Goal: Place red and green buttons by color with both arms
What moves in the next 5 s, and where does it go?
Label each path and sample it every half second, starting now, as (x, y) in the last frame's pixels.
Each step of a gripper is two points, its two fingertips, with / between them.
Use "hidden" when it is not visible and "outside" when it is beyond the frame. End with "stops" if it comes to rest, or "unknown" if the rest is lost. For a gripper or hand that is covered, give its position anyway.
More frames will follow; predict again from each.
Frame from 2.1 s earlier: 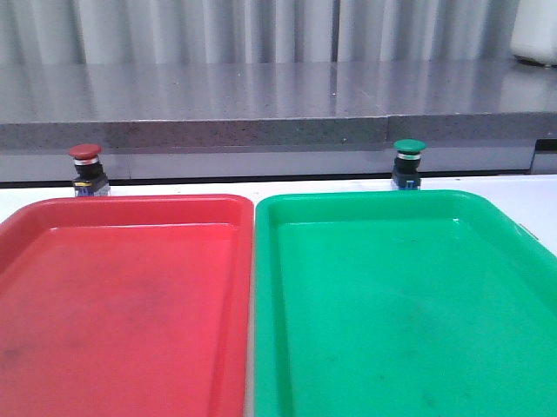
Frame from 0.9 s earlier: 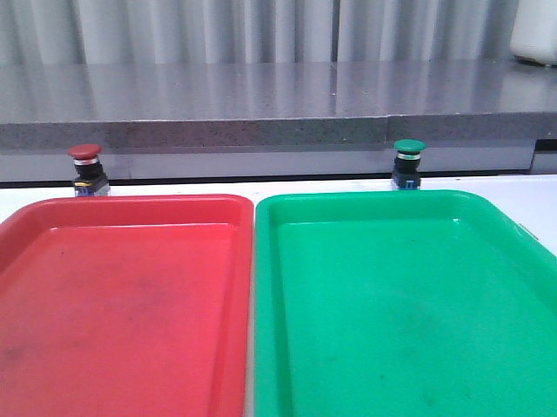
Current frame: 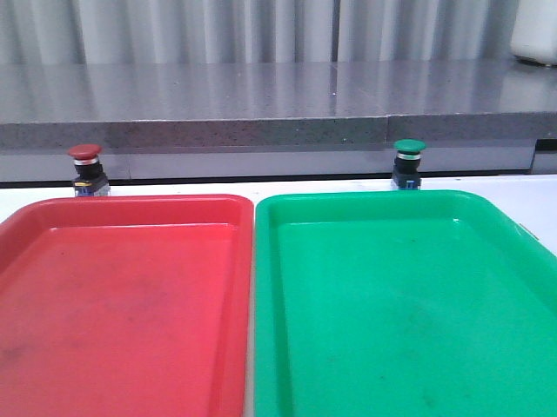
red push button: (89, 171) (89, 171) (89, 171) (89, 171) (89, 171) (89, 171) (89, 171) (90, 171) (90, 170) (57, 162) (23, 155)
robot's left gripper: outside outside outside outside outside (11, 39)/(70, 40) (54, 117)/(104, 124) (66, 136)/(111, 142) (81, 138)/(104, 140) (34, 41)/(60, 43) outside/(24, 102)

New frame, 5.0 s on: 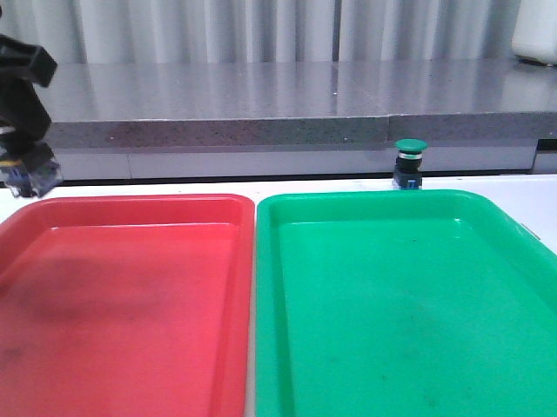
red push button: (23, 154) (93, 249) (95, 256) stops
green push button: (408, 165) (408, 165) (408, 165) (408, 165) (408, 165) (408, 165) (408, 165) (408, 165) (408, 165) (411, 182) (417, 222)
robot's left gripper: outside/(23, 100) (88, 211)/(117, 216) (71, 184)/(123, 191) outside outside stops
robot's right gripper: outside outside outside outside outside outside outside (461, 62)/(524, 60) (380, 145)/(428, 148) (390, 129)/(419, 132) (388, 187)/(426, 186)

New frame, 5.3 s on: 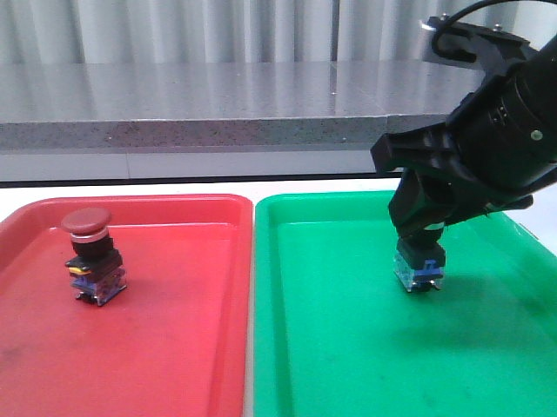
robot's right gripper: (390, 220)/(429, 221) (442, 54)/(465, 58) outside outside stops

